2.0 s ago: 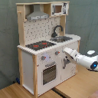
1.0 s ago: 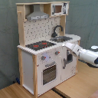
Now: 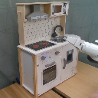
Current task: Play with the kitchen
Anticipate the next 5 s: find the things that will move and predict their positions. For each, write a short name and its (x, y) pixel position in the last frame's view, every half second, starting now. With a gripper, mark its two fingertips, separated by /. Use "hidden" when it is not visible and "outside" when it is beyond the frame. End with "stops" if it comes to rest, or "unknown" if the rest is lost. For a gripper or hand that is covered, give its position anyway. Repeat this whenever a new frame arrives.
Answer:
white robot gripper: (64, 38)/(70, 42) (65, 36)/(71, 39) (66, 34)/(72, 36) (66, 32)/(73, 33) (67, 31)/(73, 30) (68, 28)/(75, 26) (68, 24)/(76, 22) (66, 22)/(73, 20) (64, 19)/(71, 18) (61, 15)/(68, 14) (59, 12)/(65, 12)

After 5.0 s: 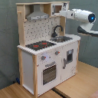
white toy microwave door with grey handle: (59, 9) (59, 9) (59, 9) (59, 9) (59, 9) (59, 9) (59, 9) (59, 9) (60, 9) (61, 9) (62, 9)
white robot gripper: (59, 12)/(65, 12) (59, 12)/(65, 11) (59, 11)/(65, 10) (56, 13)/(62, 12) (55, 13)/(61, 11) (53, 13)/(58, 12) (52, 13)/(55, 12) (52, 12)/(54, 12) (54, 12)/(55, 12) (56, 12)/(57, 12) (58, 12)/(59, 12)

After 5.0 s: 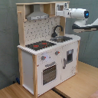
white robot gripper: (58, 12)/(59, 12) (59, 12)/(61, 12) (61, 12)/(62, 12) (60, 11)/(66, 11) (62, 9)/(68, 10) (63, 7)/(68, 8) (60, 4)/(66, 6) (57, 3)/(62, 5) (53, 2)/(59, 5) (52, 1)/(57, 5) (51, 1)/(56, 6)

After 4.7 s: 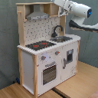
white robot gripper: (51, 1)/(56, 5) (51, 1)/(55, 6) (50, 2)/(54, 7) (50, 2)/(54, 9) (49, 3)/(53, 11) (50, 4)/(53, 12) (50, 5)/(53, 14) (52, 5)/(54, 14) (54, 5)/(55, 15) (56, 6)/(57, 16) (58, 6)/(59, 16)

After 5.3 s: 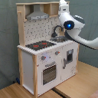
white robot gripper: (60, 5)/(60, 15) (63, 4)/(63, 14) (63, 4)/(62, 14) (61, 4)/(60, 14) (57, 4)/(56, 14) (55, 4)/(54, 14) (56, 3)/(55, 13) (60, 2)/(59, 12) (63, 1)/(62, 11) (66, 1)/(65, 11) (68, 2)/(66, 12)

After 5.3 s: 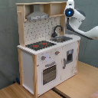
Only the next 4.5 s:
white robot gripper: (69, 2)/(68, 12) (68, 2)/(67, 13) (67, 2)/(66, 13) (68, 4)/(68, 14) (71, 5)/(70, 15) (75, 4)/(74, 15) (80, 3)/(79, 14) (83, 2)/(83, 13) (84, 2)/(83, 13) (82, 2)/(81, 13)

